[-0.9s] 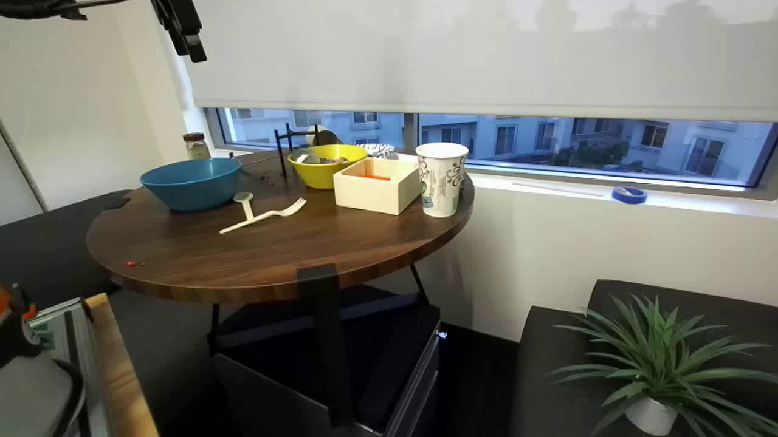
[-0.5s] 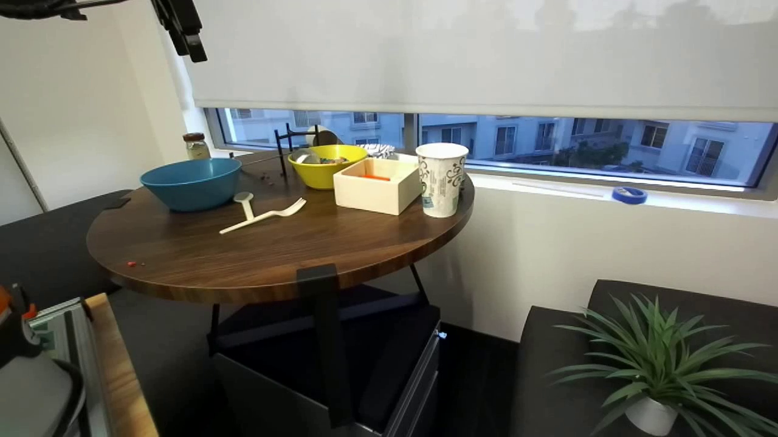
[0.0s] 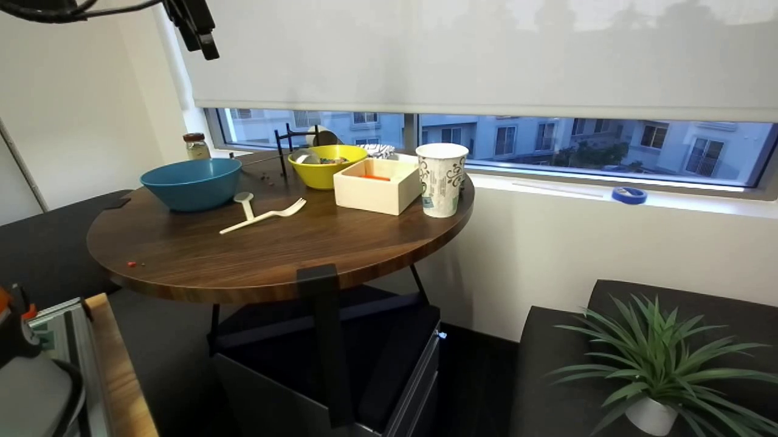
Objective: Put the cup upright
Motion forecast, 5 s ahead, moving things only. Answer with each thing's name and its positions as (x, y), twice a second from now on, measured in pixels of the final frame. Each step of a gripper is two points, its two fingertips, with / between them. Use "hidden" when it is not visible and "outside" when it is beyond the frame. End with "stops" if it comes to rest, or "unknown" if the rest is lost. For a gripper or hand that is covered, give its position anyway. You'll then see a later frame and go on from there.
grey mug: (323, 142) (323, 142) (323, 142) (323, 142) (323, 142) (324, 141) (325, 139) (326, 132) (321, 126) stops
gripper: (214, 59)/(197, 51) (273, 81)/(251, 64) (309, 105)/(289, 85) (320, 125)/(302, 106) (323, 134)/(306, 115) (324, 136)/(311, 121) (323, 132)/(318, 126) (317, 122)/(314, 119) (307, 116)/(306, 115) stops

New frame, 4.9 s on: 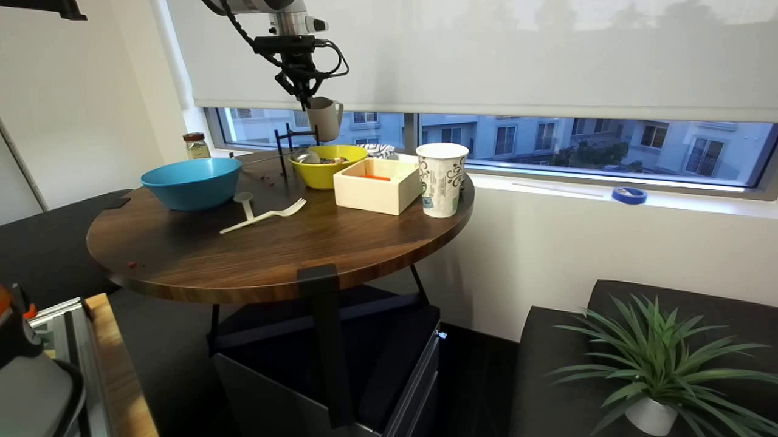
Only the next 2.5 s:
grey mug: (323, 119) (322, 130) (327, 137) stops
gripper: (308, 109)/(306, 109) (308, 121)/(306, 121) (311, 129)/(309, 129) (318, 118)/(298, 120) (310, 71)/(280, 69) (302, 22)/(278, 22)

